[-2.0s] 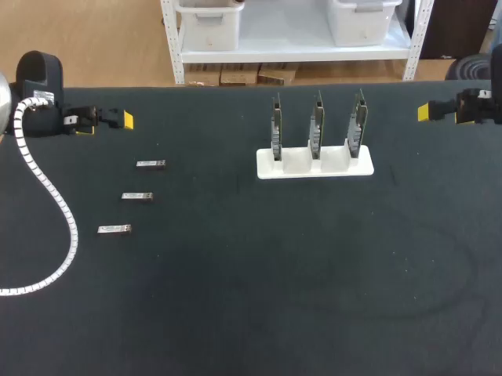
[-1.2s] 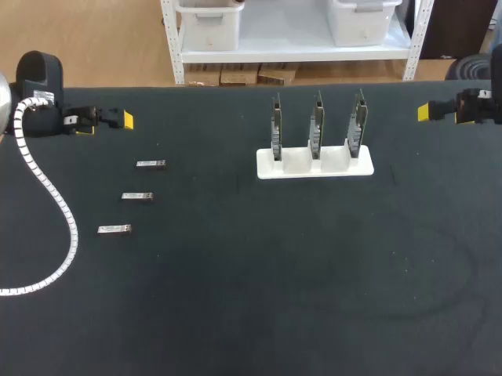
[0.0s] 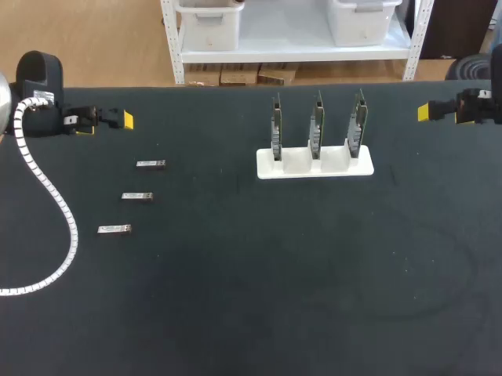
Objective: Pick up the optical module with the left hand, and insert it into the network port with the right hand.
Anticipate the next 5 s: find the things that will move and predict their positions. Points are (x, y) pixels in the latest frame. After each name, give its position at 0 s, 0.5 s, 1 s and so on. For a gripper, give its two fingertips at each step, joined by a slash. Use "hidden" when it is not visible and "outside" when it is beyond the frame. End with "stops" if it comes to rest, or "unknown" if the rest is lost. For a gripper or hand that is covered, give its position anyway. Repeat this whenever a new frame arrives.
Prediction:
robot's left gripper: (92, 129)/(129, 124) (92, 120)/(129, 124) (98, 103)/(125, 128) (100, 89)/(124, 121) (97, 73)/(116, 115) (116, 85)/(116, 132) (125, 74)/(118, 117) (131, 91)/(117, 132) (141, 116)/(125, 151) (141, 132)/(133, 164) (141, 145)/(132, 178)

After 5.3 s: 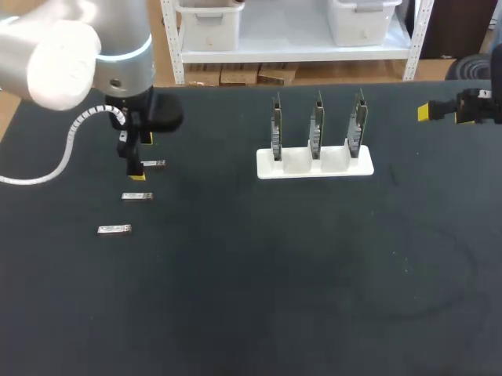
silver optical module: (151, 164) (151, 164) (151, 164) (151, 164) (151, 164) (151, 164) (151, 164) (151, 164) (155, 150) (154, 129) (155, 115)
robot's left gripper: (147, 144)/(140, 177) (152, 150)/(146, 182) (149, 144)/(146, 177) (144, 145)/(144, 179) (143, 146)/(143, 178) (143, 144)/(143, 176) (137, 148)/(137, 180) (139, 157)/(139, 171) (139, 160)/(140, 164) (143, 123)/(143, 128) (136, 125)/(136, 131)

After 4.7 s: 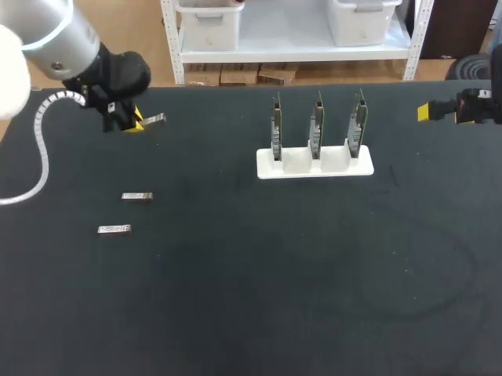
silver optical module: (151, 121) (157, 111) (163, 101) (175, 92) (198, 84) (220, 77) (241, 71) (258, 68) (276, 66) (287, 65) (288, 67)
robot's left gripper: (138, 122)/(138, 128) (144, 115)/(144, 120) (166, 102)/(166, 107) (157, 101)/(157, 107) (195, 96)/(195, 101) (219, 84)/(220, 88) (228, 86)/(229, 90) (248, 82)/(249, 87) (278, 78)/(279, 83) (287, 82)/(287, 86) (288, 82)/(289, 86)

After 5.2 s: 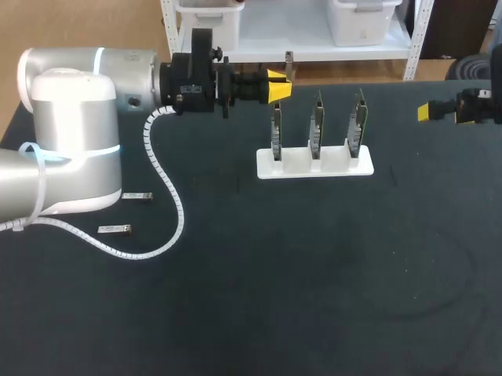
robot's right gripper: (422, 116)/(456, 119) (422, 116)/(456, 119) (422, 116)/(456, 119) (422, 116)/(456, 119) (422, 116)/(456, 119) (422, 116)/(456, 119) (422, 116)/(456, 119) (427, 73)/(458, 60) (409, 61)/(428, 46) (395, 40)/(403, 14) (343, 34)/(340, 5)

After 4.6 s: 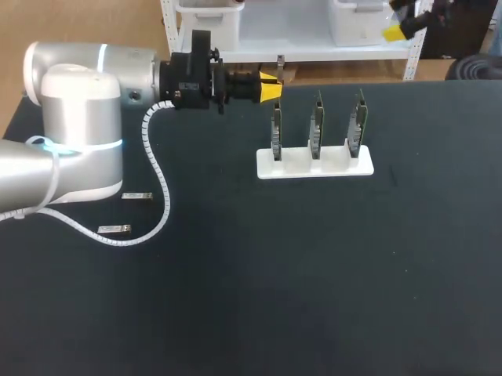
robot's right gripper: (385, 35)/(390, 6) (336, 37)/(331, 8) (318, 38)/(307, 16) (331, 34)/(321, 16) (327, 37)/(318, 20) (325, 38)/(319, 19) (300, 55)/(297, 31) (286, 70)/(285, 41) (284, 75)/(280, 46) (279, 71)/(272, 44) (272, 74)/(265, 48)

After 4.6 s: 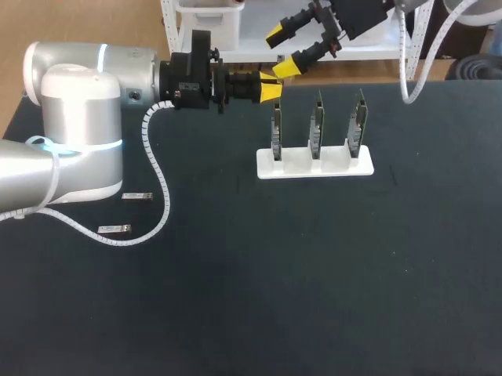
silver optical module: (280, 72) (280, 72) (280, 72) (280, 72) (279, 73) (280, 74) (280, 75) (281, 76) (282, 75) (281, 81) (280, 87)
robot's left gripper: (279, 85)/(280, 89) (279, 85)/(280, 89) (279, 85)/(280, 89) (279, 85)/(280, 89) (278, 81)/(280, 93) (278, 72)/(282, 102) (245, 50)/(249, 87) (243, 71)/(245, 104) (248, 83)/(248, 116) (253, 85)/(253, 120) (255, 85)/(255, 119)
robot's right gripper: (277, 71)/(269, 44) (273, 75)/(266, 49) (277, 77)/(270, 52) (275, 70)/(273, 62) (273, 67)/(272, 63) (274, 67)/(273, 63) (277, 69)/(276, 65) (277, 69)/(276, 65) (277, 68)/(276, 64) (276, 70)/(275, 66) (279, 79)/(277, 75)

